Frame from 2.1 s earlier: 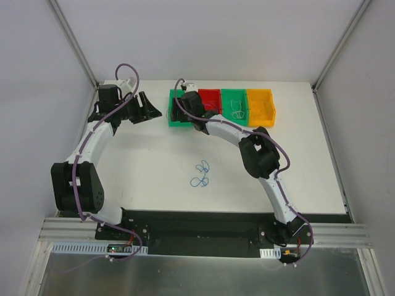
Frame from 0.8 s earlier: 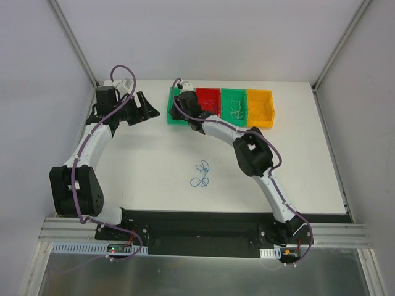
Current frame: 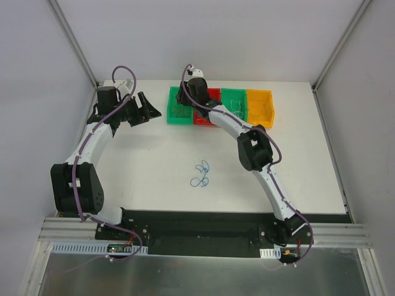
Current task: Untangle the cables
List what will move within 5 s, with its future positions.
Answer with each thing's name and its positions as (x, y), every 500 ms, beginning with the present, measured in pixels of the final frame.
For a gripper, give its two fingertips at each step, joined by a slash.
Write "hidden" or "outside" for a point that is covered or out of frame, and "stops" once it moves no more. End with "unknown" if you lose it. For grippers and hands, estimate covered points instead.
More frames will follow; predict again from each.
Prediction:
blue cable: (201, 175) (201, 175) (201, 175) (200, 175) hidden (202, 172) (208, 162) (215, 152) (216, 150) (220, 149) (204, 165)
robot's left gripper: (149, 118)/(161, 113) (153, 120)/(163, 115) (185, 132)/(193, 129) (190, 133)/(197, 130) (191, 133)/(197, 130) (192, 132)/(197, 129) (208, 131)/(206, 135) (213, 142)/(211, 145) (213, 146)/(213, 147) (207, 139)/(207, 139) (206, 142)/(206, 143)
robot's right gripper: (177, 97)/(183, 97) (187, 107)/(200, 105) (206, 182)/(216, 179) (197, 188)/(208, 182) (196, 185)/(204, 179) (206, 182)/(206, 182) (218, 152)/(218, 152) (214, 153)/(214, 153) (220, 148)/(220, 148) (233, 153)/(233, 153) (212, 160)/(219, 157)

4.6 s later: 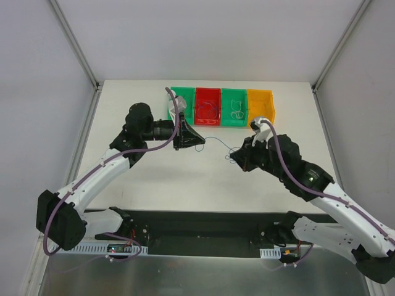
blue cable: (221, 149) (200, 169) (201, 167) (202, 165) (201, 154) (200, 150) (199, 146) (198, 143) (195, 149) stops
robot's left gripper: (206, 140)/(206, 141) (206, 142)/(206, 143) (206, 141)/(206, 142) (205, 141)/(205, 142) (202, 140)/(202, 141) (199, 141)/(199, 142) (184, 136)/(184, 137) (188, 134)/(188, 135) stops
robot's right gripper: (231, 154)/(231, 154) (210, 160)/(217, 156) (217, 162)/(226, 152) (204, 150)/(209, 147) (199, 147)/(201, 146) (200, 148)/(202, 147) (217, 160)/(219, 160) (201, 164)/(212, 154) (186, 167)/(195, 151) (185, 160)/(194, 148) (188, 153)/(190, 151)

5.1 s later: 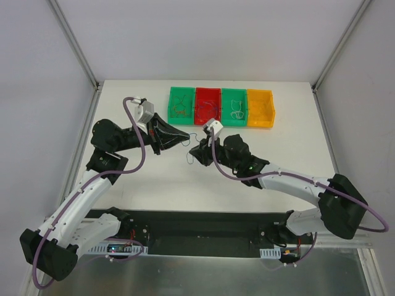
blue cable: (194, 148) (205, 155) (213, 153) (189, 151) (180, 153) (201, 161) (209, 165) (208, 164) (207, 163) (214, 129) hidden
robot's left gripper: (189, 134)/(190, 135) (181, 130)/(181, 131) (177, 124)/(177, 125) (180, 123)/(180, 124) (184, 121)/(184, 121) (198, 149)/(198, 149) (198, 157)/(203, 153) (180, 134)/(187, 130) (180, 134)/(187, 130) (180, 133)/(186, 129) (178, 130)/(183, 126)
robot's right gripper: (190, 151)/(192, 149) (211, 170)/(213, 169) (224, 170)/(232, 167) (223, 172)/(236, 167) (217, 164)/(232, 157) (217, 165)/(234, 162) (208, 162)/(223, 162) (202, 162)/(217, 159) (209, 166)/(211, 165) (215, 131)/(215, 131) (209, 97)/(209, 97)

